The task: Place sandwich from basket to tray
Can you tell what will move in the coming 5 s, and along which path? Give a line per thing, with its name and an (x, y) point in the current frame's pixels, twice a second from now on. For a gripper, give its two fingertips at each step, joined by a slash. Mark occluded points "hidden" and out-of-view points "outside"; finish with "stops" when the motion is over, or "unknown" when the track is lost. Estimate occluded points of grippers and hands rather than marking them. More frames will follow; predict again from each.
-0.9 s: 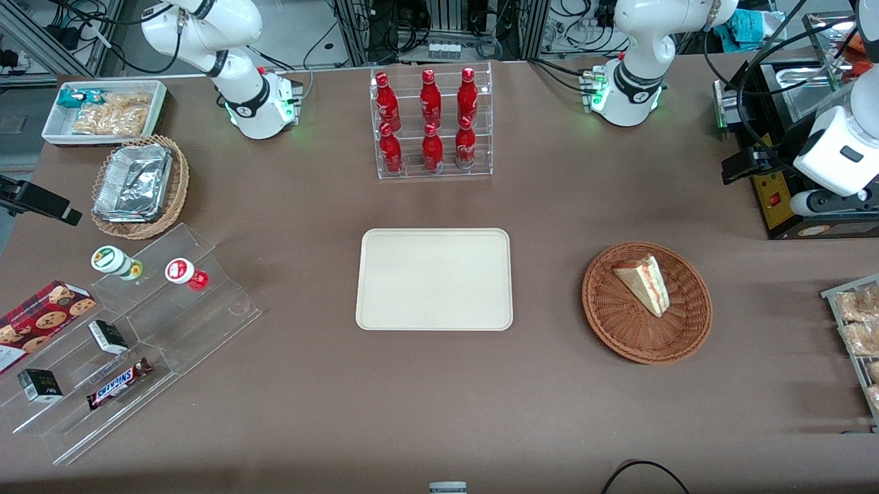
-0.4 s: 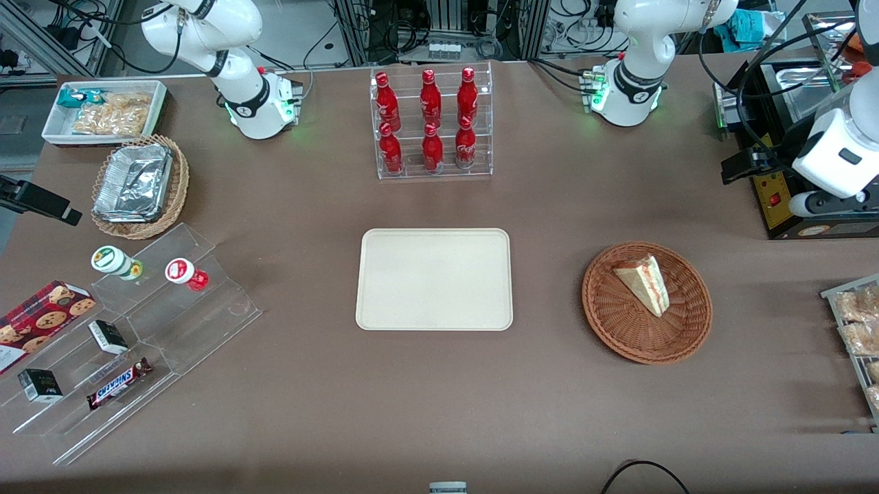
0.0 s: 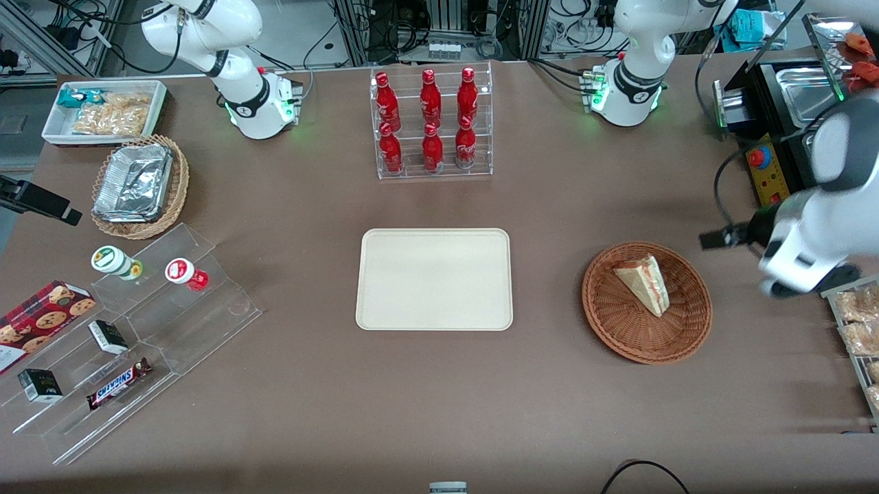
triangular sandwich: (644, 283) (644, 283) (644, 283) (644, 283) (640, 287) (579, 276) hidden (438, 262) stops
gripper: (702, 240)/(749, 228) (659, 290)/(691, 268) (643, 291)/(672, 268) (634, 292)/(660, 271) (634, 287)/(644, 279) (602, 293)/(612, 288) (491, 258)/(499, 257) (440, 251)/(448, 250) (434, 256)/(450, 254) (430, 275)/(465, 266) (465, 308)/(504, 293)

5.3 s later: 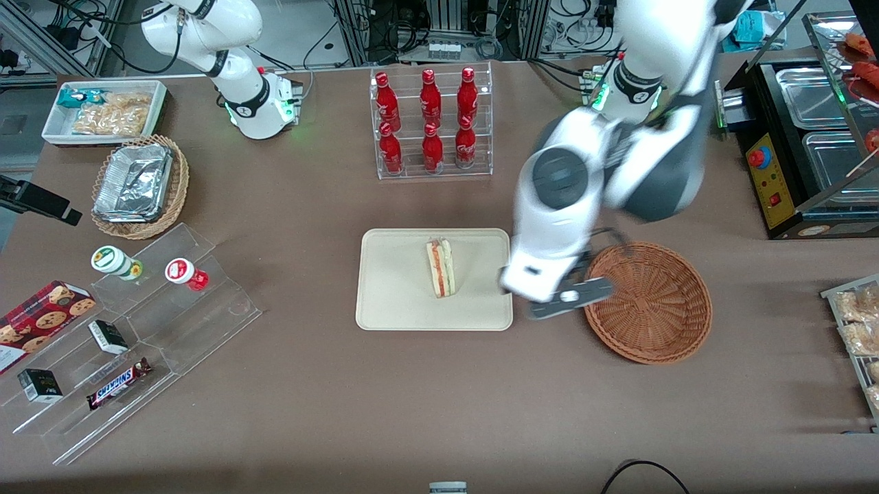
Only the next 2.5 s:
gripper: (522, 290)/(568, 275) (691, 250)/(748, 240) (725, 234)/(781, 228) (739, 203)/(794, 196) (735, 185)/(790, 182) (741, 184)/(797, 181)

